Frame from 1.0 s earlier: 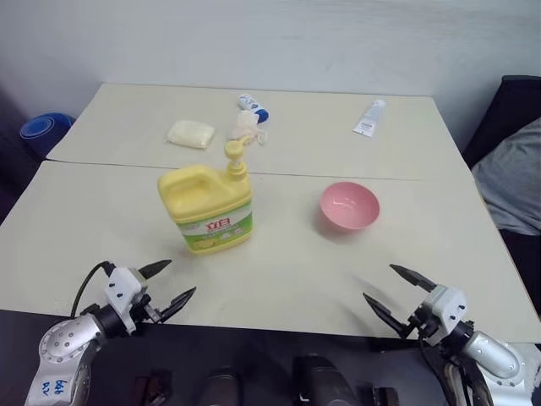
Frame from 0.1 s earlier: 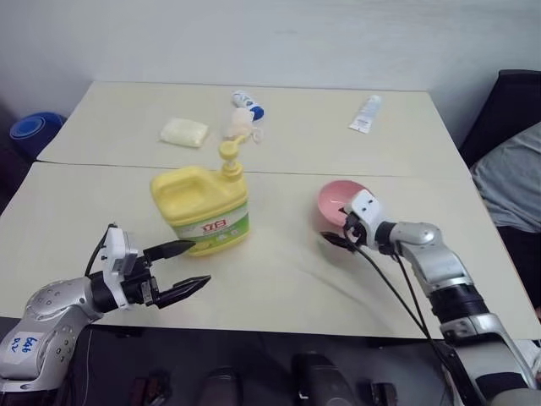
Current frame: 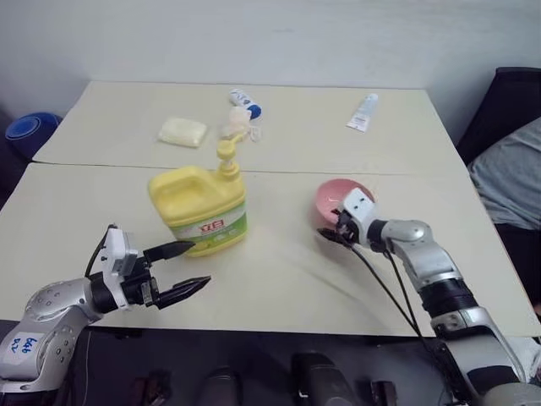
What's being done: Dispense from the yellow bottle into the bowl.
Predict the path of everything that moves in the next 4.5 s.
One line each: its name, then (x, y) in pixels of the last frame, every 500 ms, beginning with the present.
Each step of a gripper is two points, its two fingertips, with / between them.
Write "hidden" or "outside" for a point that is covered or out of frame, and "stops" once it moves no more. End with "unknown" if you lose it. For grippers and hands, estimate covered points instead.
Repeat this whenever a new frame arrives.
pink bowl: (344, 203) (322, 173) (288, 145) (257, 136) (239, 131) (235, 129) (236, 131) (237, 131) (290, 132) (339, 202)
yellow bottle pump head: (227, 147) (226, 145) (221, 145) (214, 145) (212, 146) (216, 151) (221, 152) (225, 154) (220, 150) (225, 146)
left gripper: (195, 243)/(211, 277) (173, 170)/(186, 204) (183, 113)/(192, 132) (215, 124)/(218, 132) (224, 132)/(224, 136) (222, 138)/(223, 141) (224, 139)/(225, 143) (225, 141)/(226, 145) (195, 157)/(195, 161) (219, 243)/(219, 247)
right gripper: (331, 211)/(317, 229) (313, 191)/(304, 201) (283, 166)/(277, 177) (256, 157)/(252, 170) (240, 152)/(236, 165) (237, 150)/(232, 164) (236, 150)/(233, 164) (238, 150)/(234, 163) (286, 150)/(280, 162) (332, 220)/(327, 229)

